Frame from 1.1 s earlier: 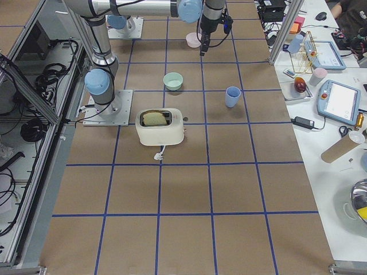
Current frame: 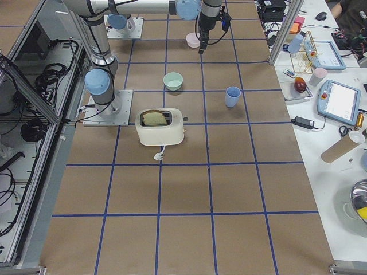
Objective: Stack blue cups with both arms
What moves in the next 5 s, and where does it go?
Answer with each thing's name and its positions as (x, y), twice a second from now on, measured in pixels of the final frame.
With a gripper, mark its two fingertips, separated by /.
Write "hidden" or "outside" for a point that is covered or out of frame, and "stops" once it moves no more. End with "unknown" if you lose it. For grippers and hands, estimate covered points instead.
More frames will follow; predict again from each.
blue cup: (232, 97) (232, 97) (232, 97) (232, 97) (231, 97) (231, 98) (231, 96) (234, 88) (237, 80) (236, 56) (235, 40)
blue cup: hidden (205, 15) (205, 15) (205, 15) (210, 13) (220, 17) (228, 25) hidden hidden hidden (234, 57)
right gripper: (201, 54)/(201, 50) (209, 56)/(209, 52) (220, 74)/(220, 70) (231, 95)/(231, 90) (234, 106)/(235, 101) (232, 106)/(233, 103) (232, 102)/(233, 99) (235, 93)/(236, 91) (238, 84)/(239, 82) (235, 64)/(236, 61) (233, 48)/(234, 46)
left gripper: outside outside outside (207, 16)/(207, 13) (211, 14)/(211, 12) (221, 18)/(221, 15) (229, 29)/(229, 27) (229, 40)/(229, 38) (230, 52)/(230, 49) outside outside

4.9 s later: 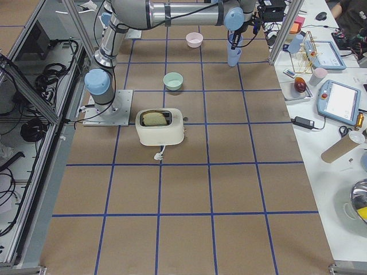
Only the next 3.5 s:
blue cup: (235, 40) (235, 41) (236, 42) (235, 45) (235, 50) stops
right gripper: (233, 49)/(234, 46) (234, 48)/(234, 46) (234, 47)/(234, 45) (234, 48)/(234, 45) (233, 50)/(234, 47) (234, 51)/(235, 47) (231, 57)/(232, 54) (215, 57)/(216, 54)

